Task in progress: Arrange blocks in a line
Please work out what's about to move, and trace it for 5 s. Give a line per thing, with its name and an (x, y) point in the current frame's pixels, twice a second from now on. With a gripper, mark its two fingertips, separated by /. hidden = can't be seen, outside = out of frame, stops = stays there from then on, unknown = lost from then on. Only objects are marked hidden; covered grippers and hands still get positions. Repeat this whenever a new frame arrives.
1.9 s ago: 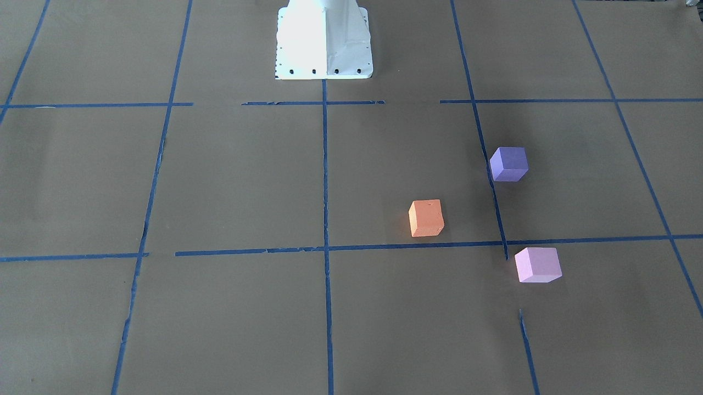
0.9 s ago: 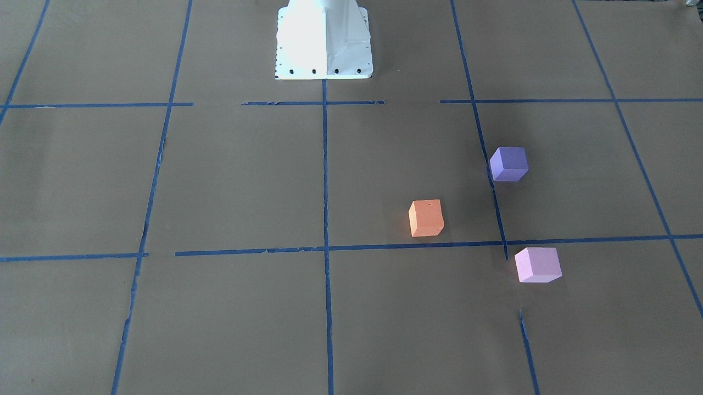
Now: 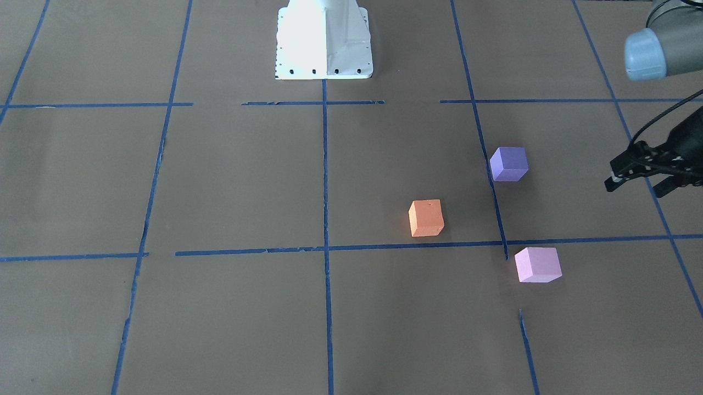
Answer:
orange block: (426, 217) (426, 217) (426, 217) (426, 217) (426, 217) (426, 217) (426, 217) (432, 216) (444, 213) (455, 211) (485, 214)
robot's left gripper: (656, 193)/(611, 186) (552, 196)/(509, 187) (474, 189)/(435, 181) (451, 196)/(413, 194) (456, 202)/(417, 202) (454, 209)/(415, 210) (451, 216)/(413, 218) (445, 220)/(409, 221) (436, 221)/(412, 222) (457, 212)/(434, 214) (535, 209)/(510, 209)

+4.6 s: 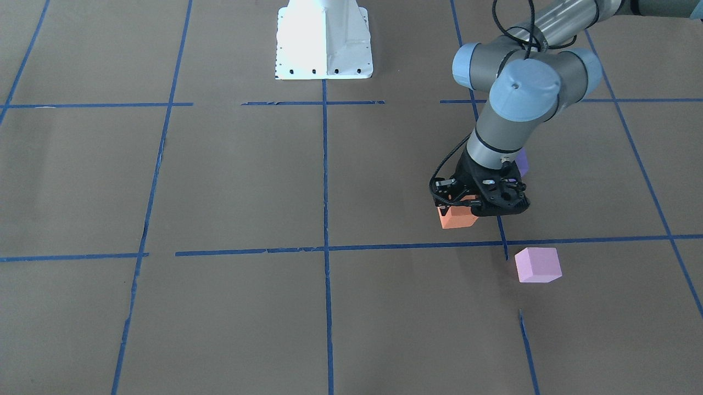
orange block: (457, 211) (490, 215) (523, 219) (541, 220) (526, 215) stops
robot's left gripper: (468, 211)/(444, 212) (542, 208)/(518, 207) (552, 217)/(530, 216) (551, 224)/(530, 224) (530, 219)/(510, 218) (527, 217)/(506, 216) (528, 216)/(508, 216) (530, 216)/(508, 216) (538, 214)/(504, 214) (547, 215)/(511, 215) (577, 205)/(536, 207)

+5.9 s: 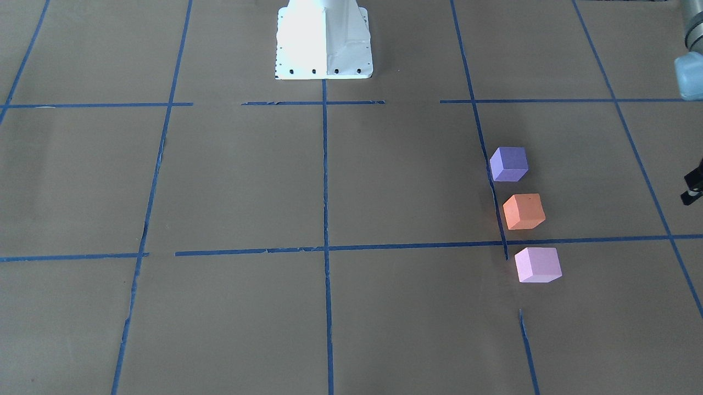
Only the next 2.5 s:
robot's left gripper: outside/(684, 201) outside outside outside outside outside

